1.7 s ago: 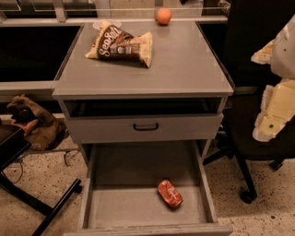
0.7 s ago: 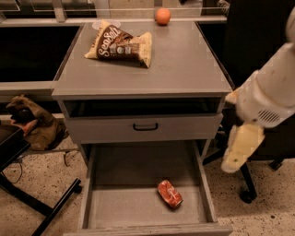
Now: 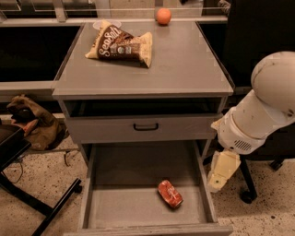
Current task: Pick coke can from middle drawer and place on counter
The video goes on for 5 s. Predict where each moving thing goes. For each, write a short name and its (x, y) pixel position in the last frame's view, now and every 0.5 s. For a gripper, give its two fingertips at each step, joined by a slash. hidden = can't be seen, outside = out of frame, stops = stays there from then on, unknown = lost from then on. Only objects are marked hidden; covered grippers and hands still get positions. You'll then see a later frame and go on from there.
robot gripper with yellow fingers: (212, 189)/(212, 125) (205, 197)/(209, 138) (199, 205)/(205, 151) (195, 210)/(202, 160) (190, 210)/(200, 163) (183, 211)/(195, 167) (175, 209)/(189, 170) (172, 215)/(187, 175) (171, 218)/(186, 179) (167, 217)/(181, 180) (158, 215)/(170, 183)

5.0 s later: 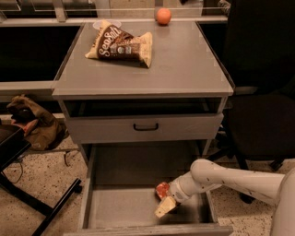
robot gripper with yellow fingers: (158, 215)/(170, 183) (154, 214)/(169, 181) (151, 212)/(167, 179) (149, 210)/(168, 174) (150, 209)/(171, 174) (159, 202)/(178, 172) (163, 196)/(175, 176) (165, 191)/(171, 180) (165, 191)/(171, 180) (165, 190)/(171, 180) (162, 198)/(177, 175)

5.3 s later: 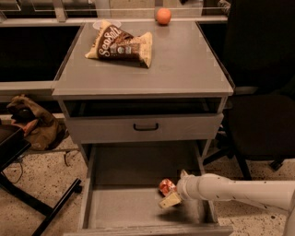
red coke can: (171, 192) (171, 192) (171, 192) (171, 192) (171, 192) (172, 179) (173, 151) (180, 142) (186, 131) (190, 114) (192, 85)
robot gripper with yellow fingers: (160, 205)/(183, 171) (161, 205)/(182, 173) (161, 204)/(180, 175) (162, 202)/(178, 178) (164, 196)/(174, 182) (164, 183)/(174, 170) (165, 156)/(176, 143) (172, 146)/(182, 133) (177, 136)/(186, 123) (181, 119)/(190, 106) (183, 91)/(192, 76)

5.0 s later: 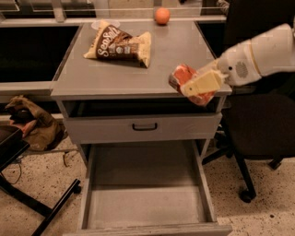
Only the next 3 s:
red coke can: (192, 85) (172, 74) (141, 80) stops
robot gripper with yellow fingers: (183, 91)/(192, 76) (163, 81)/(173, 65) (133, 87)/(142, 71) (131, 85)/(139, 70) stops

